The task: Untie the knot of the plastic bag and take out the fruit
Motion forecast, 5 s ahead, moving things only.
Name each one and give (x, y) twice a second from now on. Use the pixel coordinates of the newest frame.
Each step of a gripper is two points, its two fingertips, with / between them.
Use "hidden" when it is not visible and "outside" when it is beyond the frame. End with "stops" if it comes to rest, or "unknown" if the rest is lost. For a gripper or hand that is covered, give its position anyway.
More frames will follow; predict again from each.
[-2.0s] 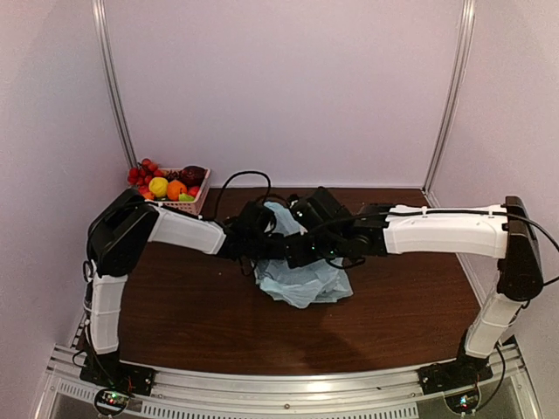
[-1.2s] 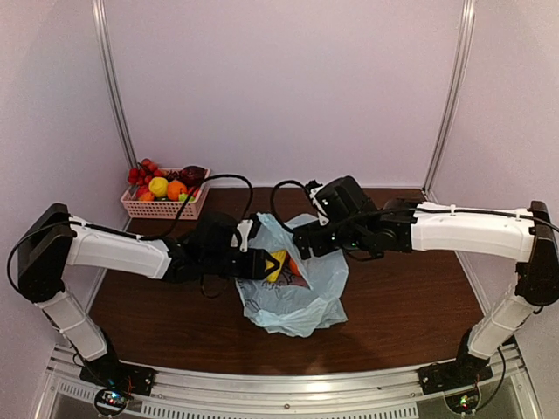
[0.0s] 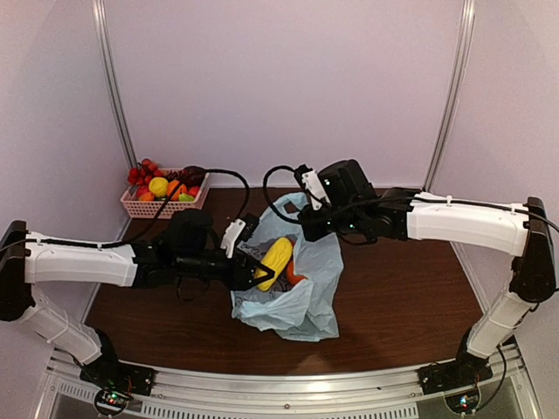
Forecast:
yellow corn cob: (274, 264) (264, 242) (232, 213) (180, 186) (171, 186) (168, 186) (169, 187) hidden (167, 185) (159, 173) (151, 161)
robot's left gripper: (264, 268)/(273, 274) (258, 253)/(268, 258) (221, 215)/(232, 215) (173, 194)/(184, 190) (164, 191)/(175, 185) (163, 192)/(173, 184) (162, 193)/(173, 185) (162, 198)/(177, 186) (160, 192)/(172, 183) (162, 194)/(170, 188) (147, 169)/(155, 164)
robot's right gripper: (301, 218)/(301, 218) (306, 236)/(306, 236) (311, 220)/(311, 220) (311, 222)/(311, 222) (308, 219)/(308, 219) (306, 220)/(306, 220) (304, 221)/(304, 221) (303, 220)/(303, 220) (302, 222)/(302, 222) (305, 228)/(305, 228) (306, 226)/(306, 226)

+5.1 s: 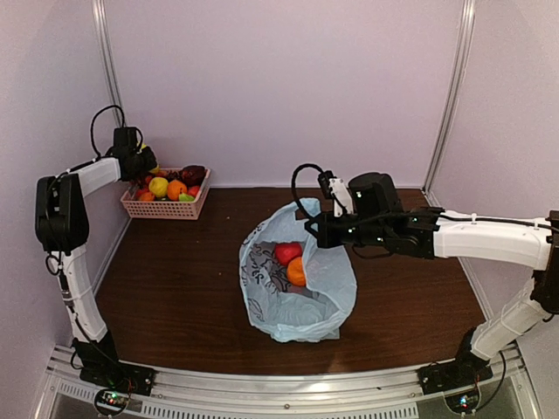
yellow corn cob: (149, 159) (143, 161) (138, 169) (139, 186) stops
robot's left gripper: (145, 165)/(154, 161) (139, 170)/(149, 170) (132, 177)/(141, 180) (129, 185)/(142, 191) (121, 184)/(141, 189) (108, 184)/(132, 177) (163, 197)/(181, 191) (239, 254)/(252, 256) (275, 280)/(282, 285) (284, 287)/(291, 292) (290, 275)/(300, 281)

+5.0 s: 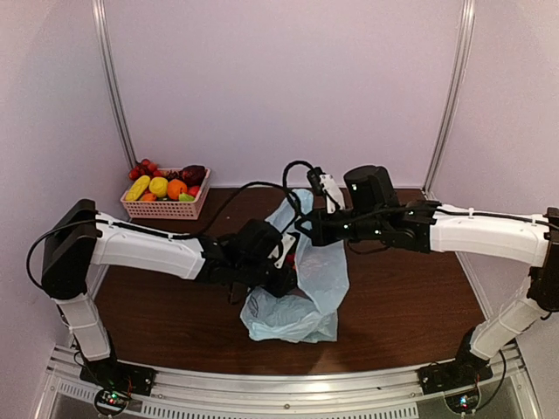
light blue plastic bag: (296, 272) (297, 271) (296, 270) (296, 276) (295, 281) (294, 283) (292, 283) (285, 278) (270, 279) (263, 282) (266, 286)
robot's left gripper: (290, 277)/(299, 282) (293, 269)/(315, 278) (292, 268)/(314, 275) (292, 268)/(314, 275) (292, 264)/(315, 272) (291, 263)/(314, 271) (299, 261)/(313, 267) (276, 256)/(288, 261) (260, 250)/(272, 255) (260, 255)/(273, 260) (259, 260)/(273, 265)
robot's right gripper: (296, 226)/(296, 226) (292, 228)/(292, 228) (305, 222)/(335, 221) (333, 242)/(362, 243) (321, 263)/(330, 263) (315, 269)/(317, 269) (317, 266)/(317, 266) (320, 252)/(320, 252) (318, 251)/(324, 252) (299, 241)/(324, 232) (255, 281)/(273, 261)

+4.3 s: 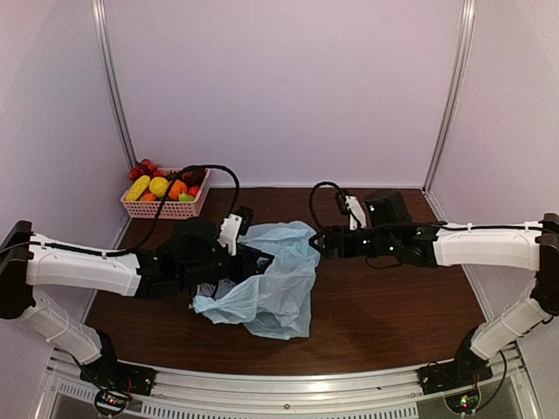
light blue plastic bag: (262, 280) (265, 284) (268, 288) (271, 292) (273, 293) (275, 294) (276, 295) stops
robot's left gripper: (260, 253)/(273, 258) (258, 257)/(271, 262) (259, 260)/(274, 264) (258, 255)/(273, 257) (259, 253)/(277, 260) (255, 268)/(272, 274) (255, 269)/(272, 274) (254, 274)/(271, 280) (279, 273)/(296, 279) (283, 287)/(296, 290) (290, 291)/(299, 292)
robot's right gripper: (309, 242)/(332, 241) (268, 264)/(293, 245) (269, 293)/(272, 290) (305, 353)/(305, 353) (292, 317)/(317, 291) (289, 277)/(326, 259) (280, 293)/(309, 280) (299, 278)/(299, 278) (304, 269)/(304, 269) stops

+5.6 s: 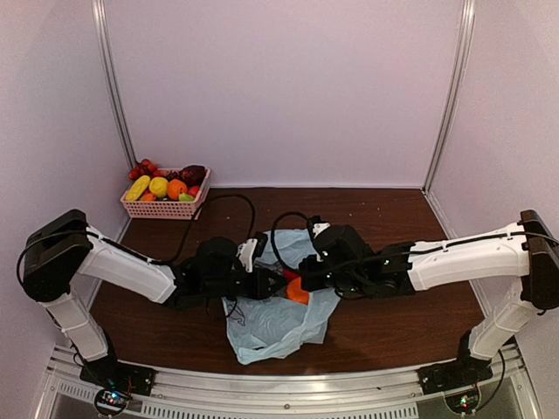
orange: (300, 291) (301, 291) (302, 291) (304, 290) (305, 290) (303, 289) (289, 278) (257, 260) (181, 203) (156, 189) (157, 184)
robot's left gripper: (283, 281)/(286, 282) (270, 276)/(276, 277) (288, 277)/(304, 283) (288, 288)/(315, 300) (293, 285)/(317, 297) (294, 284)/(314, 295) (280, 273)/(300, 283) (244, 251)/(265, 257) (170, 200)/(190, 199) (148, 192)/(167, 188) (152, 183)/(170, 180)
robot's right gripper: (301, 267)/(301, 267) (305, 265)/(305, 265) (315, 272)/(315, 272) (313, 269)/(313, 269) (313, 268)/(313, 268) (313, 269)/(313, 269) (316, 270)/(316, 270) (318, 268)/(318, 268) stops

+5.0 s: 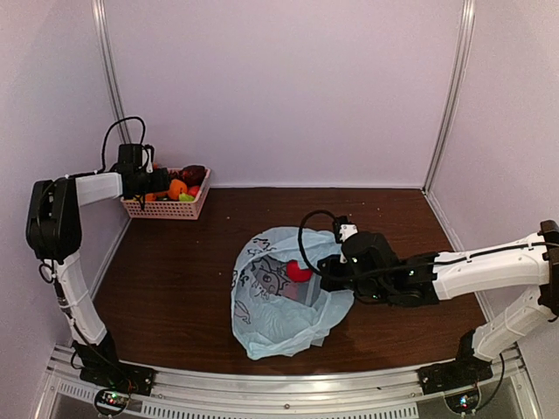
robot's left gripper: (152, 183)/(170, 180) (151, 186)/(168, 183) (154, 183)/(171, 180) (155, 186)/(172, 183) (152, 193)/(175, 188) (143, 174)/(167, 168) (131, 176)/(157, 170) (175, 204)/(200, 202) (217, 252)/(238, 254) (228, 283)/(250, 281) (246, 276)/(248, 276)

